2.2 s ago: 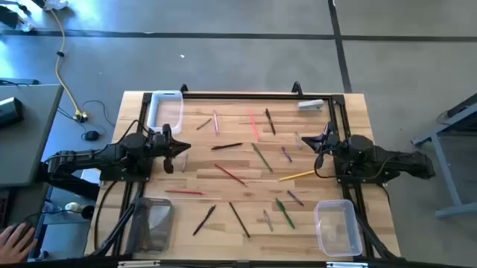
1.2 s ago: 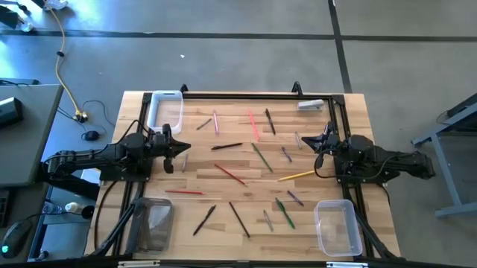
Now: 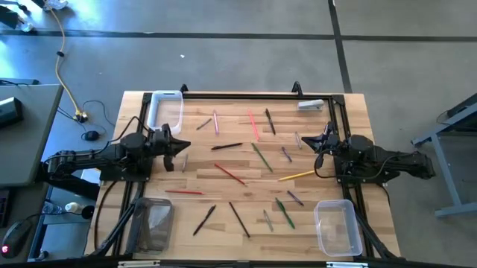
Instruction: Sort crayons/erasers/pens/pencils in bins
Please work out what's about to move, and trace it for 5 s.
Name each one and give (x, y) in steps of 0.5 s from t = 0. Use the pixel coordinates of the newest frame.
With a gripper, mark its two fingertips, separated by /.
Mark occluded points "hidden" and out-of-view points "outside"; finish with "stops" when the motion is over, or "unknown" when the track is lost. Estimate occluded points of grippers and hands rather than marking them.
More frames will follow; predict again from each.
robot's left gripper: (191, 143)/(191, 143) (193, 141)/(193, 141) (203, 140)/(203, 140) (210, 146)/(210, 146) (217, 162)/(217, 162) (231, 173)/(231, 173) (236, 174)/(234, 179) (234, 175)/(232, 178) (232, 175)/(231, 177) (233, 175)/(232, 175) (241, 171)/(241, 171)

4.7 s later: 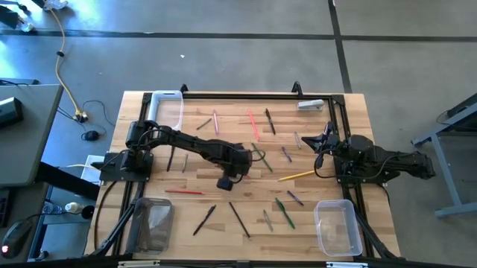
red pencil: hidden hidden (230, 174) (219, 186) (208, 199) (206, 205) (212, 201) (212, 198) stops
robot's left gripper: (237, 173)/(237, 173) (239, 171)/(239, 171) (237, 170)/(237, 171) (216, 175)/(216, 175) (180, 195)/(180, 195) (165, 208)/(165, 208) (199, 200)/(199, 200) (220, 198)/(219, 202) (225, 191)/(223, 197) (220, 192)/(219, 198) (219, 192)/(219, 196)

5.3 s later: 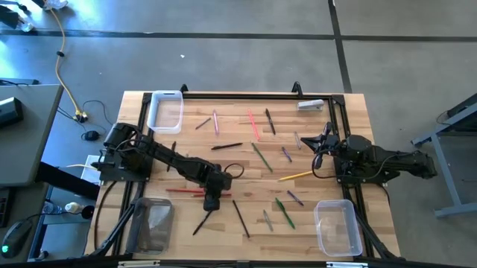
red pencil: (212, 195) (212, 193) (212, 189) (212, 187) stops
robot's left gripper: (219, 191)/(219, 195) (219, 191)/(219, 191) (222, 186)/(222, 186) (224, 186)/(224, 186) (222, 184)/(222, 184) (221, 182)/(221, 185) (216, 182)/(216, 185) (215, 181)/(216, 186) (215, 182)/(216, 184) stops

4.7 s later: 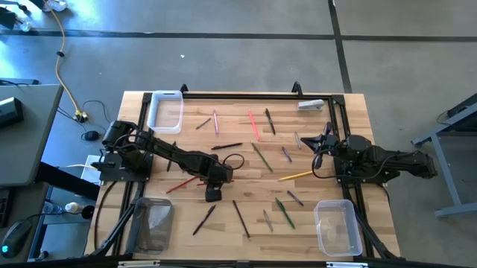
red pencil: (215, 182) (210, 184) (178, 198) (160, 212) (149, 221) (151, 223) (156, 231) stops
robot's left gripper: (219, 182)/(219, 183) (212, 183)/(213, 184) (178, 198)/(178, 198) (155, 209)/(155, 209) (153, 218)/(153, 218) (151, 219)/(152, 219) (152, 216)/(154, 219) (182, 195)/(182, 195) (213, 178)/(213, 178) (223, 158)/(223, 158) (216, 152)/(216, 152)
robot's right gripper: (301, 139)/(301, 139) (301, 139)/(301, 139) (301, 139)/(301, 139) (301, 139)/(301, 139) (301, 139)/(301, 139) (301, 139)/(301, 139) (301, 139)/(301, 139) (301, 139)/(301, 139) (301, 139)/(301, 139) (301, 139)/(301, 139) (306, 131)/(306, 131)

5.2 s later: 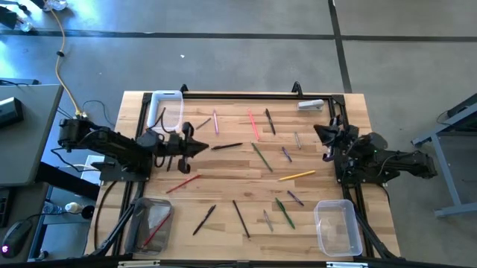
robot's right gripper: (314, 125)/(314, 125) (294, 128)/(294, 128) (288, 144)/(289, 144) (287, 157)/(292, 154) (288, 159)/(292, 156) (292, 159)/(293, 159) (291, 176)/(291, 175) (320, 227)/(321, 227) (337, 221)/(337, 220) (333, 222)/(334, 220) (335, 233)/(339, 228)

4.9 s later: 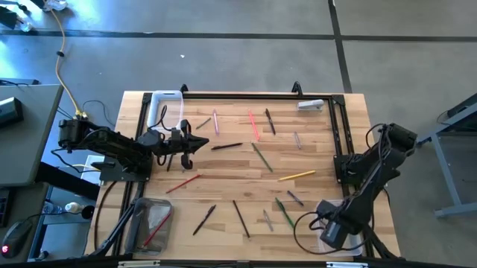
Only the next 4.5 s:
green pen: (285, 213) (285, 213) (285, 213) (285, 213) (284, 211) (278, 200) (268, 177) (261, 158) stops
robot's left gripper: (209, 140)/(209, 140) (209, 141)/(209, 141) (209, 140)/(209, 140) (209, 140)/(209, 140) (209, 140)/(209, 140) (213, 141)/(213, 141) (215, 145)/(215, 145) (227, 162)/(227, 163) (242, 165)/(241, 171) (249, 163)/(248, 173)
robot's right gripper: (336, 230)/(339, 224) (306, 225)/(307, 225) (290, 222)/(295, 217) (289, 223)/(295, 218) (289, 221)/(291, 219) (282, 201)/(282, 201) (259, 171)/(259, 171) (258, 158)/(258, 157) (257, 160)/(257, 160) (257, 163)/(257, 163)

